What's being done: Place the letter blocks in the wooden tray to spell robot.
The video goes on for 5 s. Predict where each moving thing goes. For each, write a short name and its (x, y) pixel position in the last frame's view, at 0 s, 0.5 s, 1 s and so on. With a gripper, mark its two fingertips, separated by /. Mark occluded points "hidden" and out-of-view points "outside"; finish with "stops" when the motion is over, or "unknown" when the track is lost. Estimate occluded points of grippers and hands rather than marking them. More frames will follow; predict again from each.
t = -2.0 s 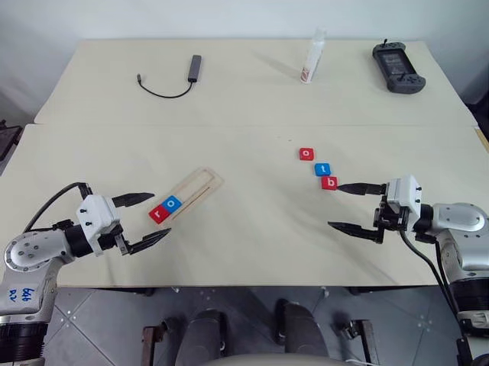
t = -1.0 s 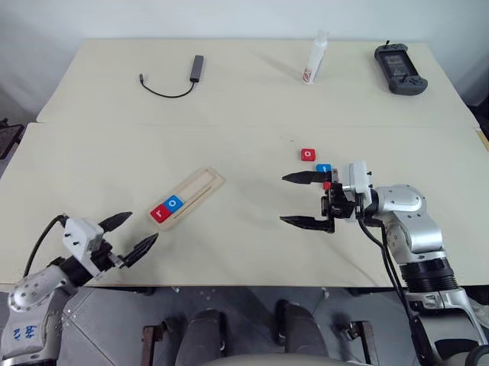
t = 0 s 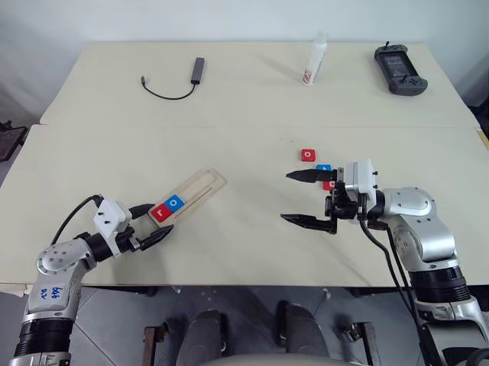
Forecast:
wooden tray: (188, 198) (240, 210) (268, 217) stops
red r block: (161, 213) (208, 215) (235, 216) stops
blue o block: (174, 204) (223, 210) (251, 215) stops
red b block: (331, 184) (335, 186) (337, 186) (335, 185) (335, 185) (332, 184) (333, 183) (333, 182) (335, 182) (338, 205) (340, 219)
left gripper: (155, 204)/(174, 225) (206, 202)/(215, 232) (236, 203)/(238, 233) (222, 199)/(224, 231) (203, 190)/(212, 223) (202, 184)/(217, 215) (204, 184)/(220, 216) (207, 184)/(222, 217) (212, 187)/(227, 220) (229, 195)/(239, 231) (237, 203)/(243, 240)
right gripper: (286, 175)/(280, 215) (319, 181)/(312, 222) (346, 199)/(333, 237) (384, 207)/(360, 237) (384, 193)/(357, 215) (357, 156)/(333, 175) (350, 162)/(331, 178) (343, 169)/(328, 181) (339, 175)/(327, 185) (343, 199)/(329, 205) (361, 204)/(339, 215)

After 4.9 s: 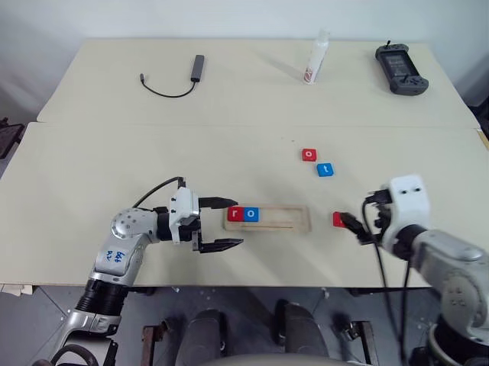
red b block: (341, 220) (337, 216) (334, 212) (312, 206) (287, 209) (267, 211) (267, 211) (267, 214) stops
left gripper: (238, 203)/(244, 240) (232, 202)/(239, 240) (226, 201)/(235, 239) (222, 201)/(232, 239) (217, 203)/(229, 240) (213, 203)/(227, 239) (213, 199)/(228, 235) stops
right gripper: (364, 204)/(340, 214) (351, 203)/(336, 216) (339, 202)/(331, 217) (315, 195)/(311, 215) (293, 194)/(290, 220) (278, 188)/(275, 217) (268, 188)/(267, 197) (262, 198)/(261, 203) (278, 205)/(277, 210) (275, 212)/(274, 217) (309, 200)/(305, 212)

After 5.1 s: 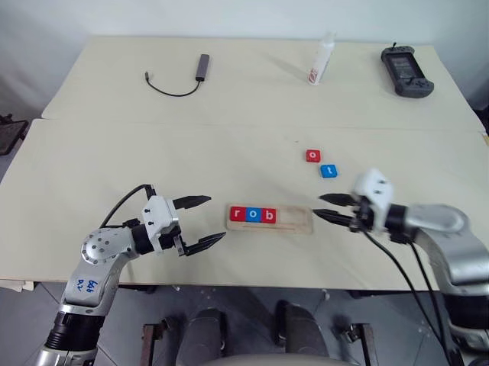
wooden tray: (270, 218) (267, 217) (263, 217) (266, 217) (264, 217) (259, 218) (261, 218) (259, 218) (261, 218) (261, 219) (265, 218)
red o block: (313, 156) (309, 155) (306, 154) (309, 155) (307, 154) (303, 153) (309, 157) (332, 196) (323, 211) stops
blue t block: (329, 171) (325, 170) (322, 169) (324, 169) (322, 169) hidden hidden (317, 167) (319, 168) (318, 168) (323, 169)
left gripper: (212, 197)/(226, 233) (212, 188)/(225, 221) (214, 190)/(228, 223) (212, 194)/(228, 228) (212, 191)/(228, 225) (210, 191)/(227, 225) (215, 191)/(230, 225) (225, 197)/(235, 233) (226, 202)/(235, 240) (224, 204)/(234, 242) (222, 206)/(233, 244)
right gripper: (319, 197)/(313, 210) (427, 199)/(391, 218) (380, 154)/(351, 174) (345, 149)/(319, 162) (312, 147)/(290, 159) (306, 148)/(287, 156) (314, 152)/(301, 159) (339, 190)/(324, 198) (337, 201)/(312, 214) (331, 203)/(320, 233) (326, 201)/(325, 227)

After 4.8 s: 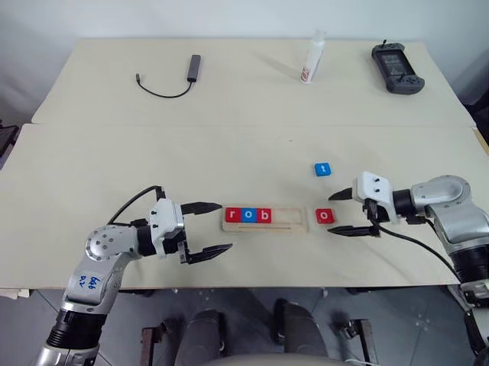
red o block: (325, 216) (321, 213) (307, 214) (293, 215) (285, 216) (281, 216) stops
blue t block: (322, 169) (323, 169) hidden hidden (324, 169) (324, 169) (326, 170) (325, 170) (321, 169) (325, 169) (335, 169)
left gripper: (222, 206)/(233, 245) (222, 206)/(233, 244) (220, 206)/(232, 243) (218, 206)/(231, 243) (217, 205)/(231, 242) (216, 202)/(230, 239) (216, 199)/(230, 236) (216, 191)/(230, 226) stops
right gripper: (328, 199)/(327, 230) (324, 204)/(322, 221) (310, 200)/(310, 223) (297, 195)/(297, 225) (293, 200)/(293, 222) (289, 209)/(289, 220) (300, 210)/(298, 217) (390, 207)/(361, 230) (376, 159)/(345, 175) (352, 161)/(331, 173) (339, 162)/(325, 171)

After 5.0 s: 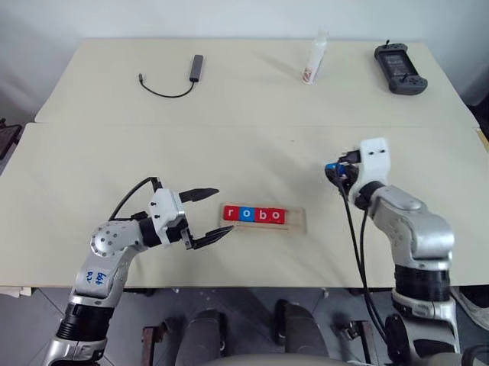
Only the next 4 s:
blue t block: (335, 169) (336, 187) (337, 205) (336, 216) (317, 215) (299, 215) (294, 216) stops
left gripper: (219, 190)/(234, 226) (221, 192)/(235, 228) (223, 195)/(236, 231) (223, 197)/(235, 233) (222, 197)/(234, 233) (220, 197)/(233, 233) (216, 197)/(229, 232) (210, 197)/(224, 232) (204, 197)/(218, 231)
right gripper: (339, 162)/(325, 171) (342, 177)/(331, 193) (346, 191)/(337, 216) (342, 202)/(337, 230) (321, 204)/(319, 228) (301, 205)/(300, 225) (303, 202)/(302, 227) (317, 203)/(315, 224) (331, 203)/(328, 222)

